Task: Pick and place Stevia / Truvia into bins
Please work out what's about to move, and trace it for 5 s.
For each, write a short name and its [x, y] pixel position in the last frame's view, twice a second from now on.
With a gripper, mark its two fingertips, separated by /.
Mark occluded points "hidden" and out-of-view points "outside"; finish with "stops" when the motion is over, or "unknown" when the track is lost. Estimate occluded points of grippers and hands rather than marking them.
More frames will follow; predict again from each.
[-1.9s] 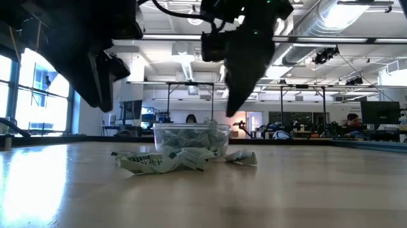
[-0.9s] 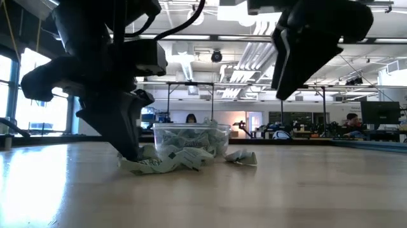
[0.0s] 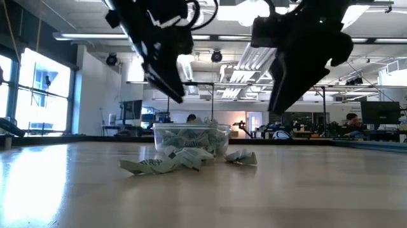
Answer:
green and white sweetener packet: [241, 158] [241, 158] [241, 157] [237, 143] [226, 95] [211, 115] [210, 129] [212, 132] stops
green and white sweetener packet: [200, 153] [200, 153] [200, 153] [200, 153] [200, 153] [200, 153] [200, 153] [200, 153] [198, 140] [195, 116] [200, 119]
robot's left gripper: [181, 103]/[183, 96] [141, 85]/[140, 81] [133, 87]/[131, 85] [132, 87]/[131, 85] [119, 91]/[121, 90] [153, 99]/[152, 93] [191, 129]/[197, 123] [195, 149]/[209, 145] [197, 152]/[198, 152] [196, 98]/[197, 97] [182, 120]/[185, 116]
robot's right gripper: [275, 113]/[270, 114] [228, 132]/[239, 137] [235, 163]/[253, 159] [245, 155]/[246, 155] [221, 101]/[222, 102] [211, 102]/[213, 107] [270, 99]/[271, 99] [295, 111]/[301, 112] [282, 105]/[289, 107] [278, 103]/[286, 105] [270, 96]/[274, 103]

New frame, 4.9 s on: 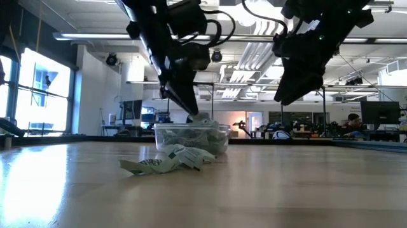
green and white sweetener packet: [196, 156] [196, 156] [196, 156] [199, 145] [204, 128] [209, 111] [220, 146] [223, 156] [238, 155] [221, 118] [193, 118]
green and white sweetener packet: [179, 153] [179, 153] [180, 153] [184, 146] [190, 135] [196, 124] [200, 148] [200, 155] stops
green and white sweetener packet: [188, 160] [188, 160] [189, 160] [192, 159] [197, 159] [202, 158] stops
green and white sweetener packet: [175, 159] [175, 159] [175, 159] [177, 159] [180, 159] [183, 158] stops
robot's left gripper: [194, 116]/[195, 114] [149, 100]/[151, 98] [84, 93]/[81, 91] [78, 88]/[76, 86] [90, 84]/[89, 81] [93, 83]/[93, 80] [93, 83]/[94, 80] [93, 83]/[94, 80] [92, 83]/[92, 81] [93, 83]/[94, 81] [98, 89]/[94, 83]
robot's right gripper: [276, 100]/[282, 105] [230, 100]/[238, 115] [192, 144]/[216, 153] [198, 158]/[203, 159] [203, 94]/[203, 95] [213, 94]/[213, 95] [228, 102]/[235, 111] [217, 139]/[227, 139] [228, 163]/[233, 160] [197, 102]/[198, 102] [205, 93]/[212, 98]

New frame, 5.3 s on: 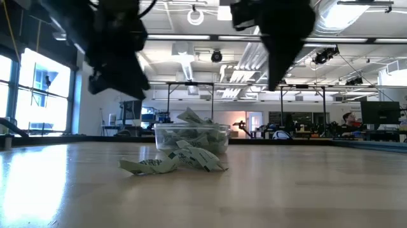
green and white sweetener packet: [200, 155] [200, 155] [208, 155] [224, 156] [226, 156] [220, 156] [156, 134] [177, 88] [187, 112] [186, 124] [186, 127]
green and white sweetener packet: [149, 166] [149, 166] [149, 166] [149, 166] [149, 166] [149, 166] [149, 166] [149, 166] [149, 166] [159, 165] [171, 163]
robot's left gripper: [142, 100]/[148, 89] [183, 123]/[199, 117] [181, 158]/[201, 154] [192, 166]/[198, 165] [220, 133]/[254, 121] [210, 172]/[247, 168] [159, 169]/[161, 170] [180, 79]/[180, 79] [197, 124]/[198, 124] [176, 65]/[179, 60] [132, 152]/[117, 137]
robot's right gripper: [271, 90]/[272, 87] [367, 115]/[361, 108] [362, 104]/[360, 102] [366, 106]/[363, 104] [362, 105]/[361, 103] [360, 105]/[358, 102] [359, 104]/[359, 103] [349, 101]/[351, 100] [346, 99]/[348, 100] [346, 99]/[344, 99] [338, 95]/[329, 93]

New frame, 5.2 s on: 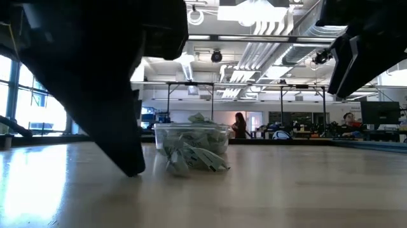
green and white sweetener packet: [176, 162] [181, 166] [182, 166] [115, 163] [134, 101] [175, 110] [185, 124] stops
green and white sweetener packet: [204, 158] [204, 158] [204, 158] [205, 159] [205, 159] [205, 159] [205, 159] [205, 159] [208, 155] [219, 135] [207, 85]
green and white sweetener packet: [184, 158] [184, 158] [184, 158] [184, 158] [184, 158] [184, 158] [184, 158] [184, 158] [183, 159] [176, 162] [173, 163]
robot's left gripper: [138, 177]/[141, 180] [167, 138]/[157, 146] [189, 160]/[156, 168] [145, 186]/[138, 188] [131, 90]/[131, 89] [180, 120]/[182, 119] [163, 113]/[170, 107] [197, 110]/[187, 102] [216, 139]/[206, 132] [218, 172]/[211, 172] [220, 93]/[219, 92]
robot's right gripper: [340, 96]/[330, 94] [341, 99]/[333, 96] [340, 100]/[334, 96] [338, 99]/[332, 94] [333, 103]/[328, 96] [295, 102]/[299, 99] [294, 103]/[298, 100] [315, 107]/[311, 102] [330, 112]/[326, 107] [342, 120]/[337, 113] [339, 118]/[335, 111]

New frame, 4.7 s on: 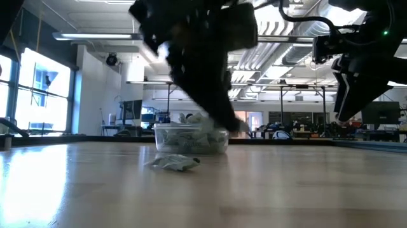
green and white sweetener packet: [225, 125] [200, 101] [188, 127] hidden [189, 129] stops
green and white sweetener packet: [173, 163] [173, 163] [173, 163] [173, 163] [146, 157] [144, 104] [174, 89] [190, 110] [193, 121] stops
robot's left gripper: [235, 136]/[234, 135] [207, 83]/[207, 82] [184, 115]/[188, 112] [190, 104]/[171, 92] [173, 174]/[160, 179] [159, 94]/[158, 93] [202, 72]/[202, 71] [208, 106]/[210, 103] [213, 54]/[221, 31] outside [170, 20]/outside
robot's right gripper: [342, 120]/[337, 113] [335, 117]/[332, 110] [333, 117]/[332, 111] [334, 118]/[332, 111] [340, 120]/[336, 113] [338, 119]/[335, 111] [326, 118]/[327, 111] [328, 120]/[330, 114] [304, 69]/[306, 70] outside outside/[341, 21]

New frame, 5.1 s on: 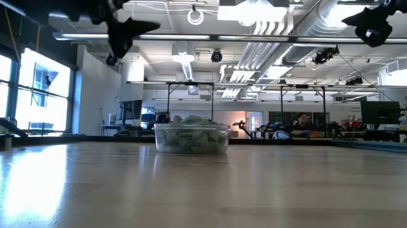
robot's left gripper: [163, 25]/outside [110, 43]/[101, 12] [100, 55]/[96, 28] [99, 63]/[99, 37] [98, 66]/[98, 42] [90, 83]/[92, 66] stops
robot's right gripper: outside/[343, 21] outside/[339, 14] outside/[333, 16] [326, 20]/[319, 35] [331, 34]/[317, 52] [315, 54]/[310, 70] stops

